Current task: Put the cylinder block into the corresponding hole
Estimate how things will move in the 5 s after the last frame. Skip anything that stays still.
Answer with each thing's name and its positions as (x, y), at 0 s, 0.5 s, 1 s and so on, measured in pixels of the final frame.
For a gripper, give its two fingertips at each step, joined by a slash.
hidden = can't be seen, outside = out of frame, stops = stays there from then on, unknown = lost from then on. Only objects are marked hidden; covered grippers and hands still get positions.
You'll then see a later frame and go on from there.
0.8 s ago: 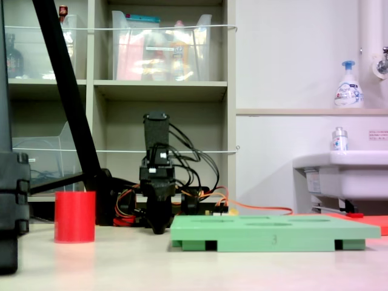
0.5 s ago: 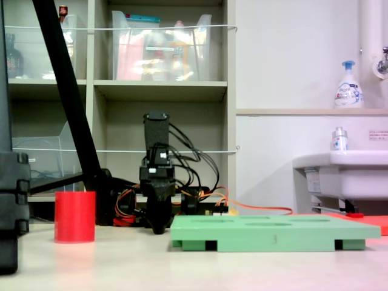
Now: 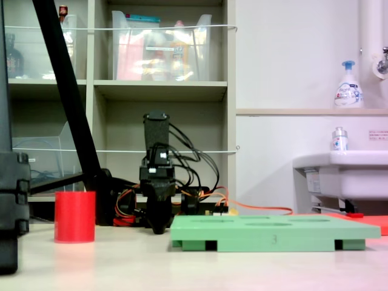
red cylinder block: (75, 217) (75, 217) (75, 217) (75, 217) (75, 217) (75, 217) (74, 215) (77, 187) (177, 174) (278, 161) (309, 188)
black robot gripper: (161, 232)/(156, 232) (153, 178)/(132, 176) (120, 168)/(100, 174) (98, 167)/(76, 178) (93, 186)/(69, 190) (88, 204)/(67, 200) (83, 202)/(63, 202) (87, 175)/(52, 181) (193, 164)/(158, 166) (300, 153)/(264, 151) (330, 179)/(301, 178)

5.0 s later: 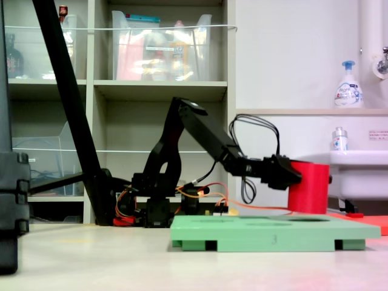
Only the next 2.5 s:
red cylinder block: (309, 188) (310, 198) (310, 208) (310, 216) stops
black robot gripper: (330, 179)/(301, 178) (333, 189)/(304, 188) (328, 192)/(300, 196) (311, 191)/(285, 198) (243, 170)/(224, 176) (176, 150)/(164, 154)

